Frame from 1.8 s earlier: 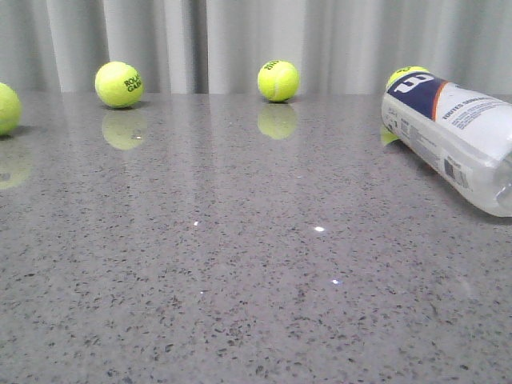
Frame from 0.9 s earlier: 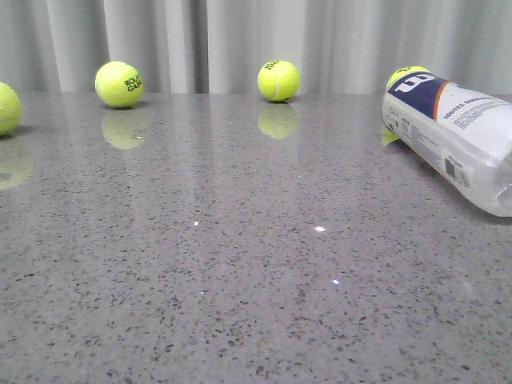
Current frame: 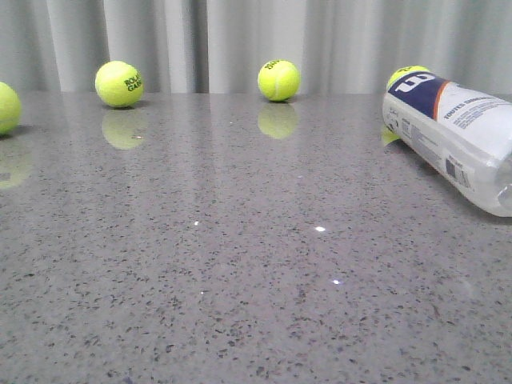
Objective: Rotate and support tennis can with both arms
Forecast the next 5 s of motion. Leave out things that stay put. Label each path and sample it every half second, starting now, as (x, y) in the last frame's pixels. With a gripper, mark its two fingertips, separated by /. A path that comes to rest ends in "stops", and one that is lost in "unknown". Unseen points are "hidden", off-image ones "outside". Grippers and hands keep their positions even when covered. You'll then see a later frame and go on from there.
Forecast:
white and blue tennis can: (458, 136) (459, 136) (459, 136) (460, 136) (462, 119) (388, 34) (299, 62) (272, 114) (273, 125) stops
right black gripper: outside outside outside (412, 121)/(483, 113) (414, 127)/(477, 117) (345, 45)/(384, 36) (273, 91)/(285, 78) (256, 153)/(261, 136) (258, 166)/(262, 146) (258, 160)/(258, 137) (258, 151)/(255, 124)

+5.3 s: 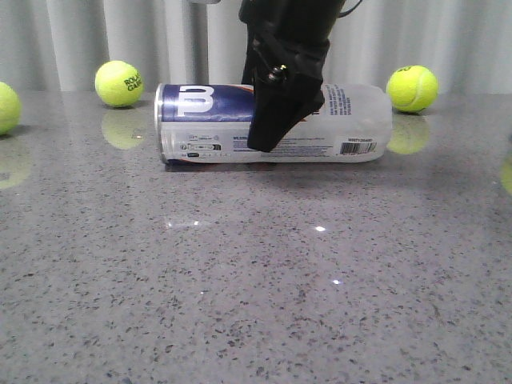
right black gripper: (259, 150)/(255, 122) (261, 135)/(256, 108) (261, 134)/(257, 107) (262, 133)/(257, 106) outside outside outside outside outside outside outside

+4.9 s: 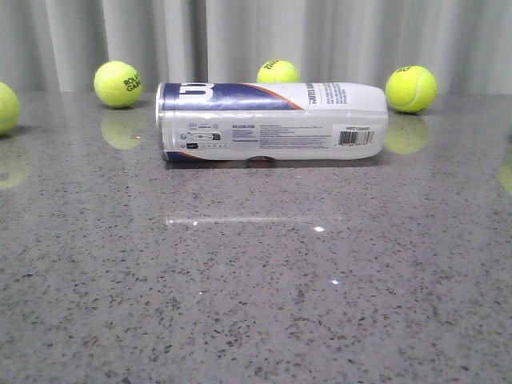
white and blue tennis can: (273, 122) (273, 122) (273, 122) (273, 123) (273, 122) (273, 122) (274, 121) (275, 122) (241, 97) (120, 74) (0, 52)
left black gripper: outside outside outside outside outside (151, 25)/(108, 91) (191, 58)/(157, 115) (214, 85)/(202, 106) (218, 52)/(210, 70) outside outside

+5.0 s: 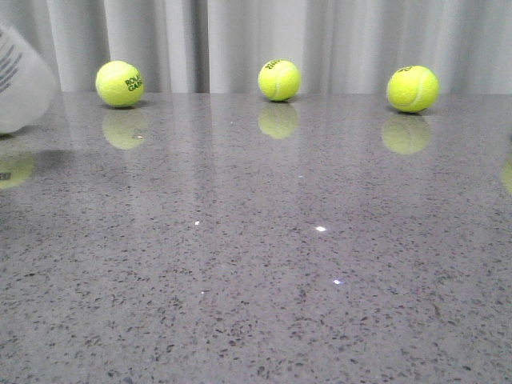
white and blue tennis can: (0, 52) (0, 90) (0, 94) (0, 72) stops

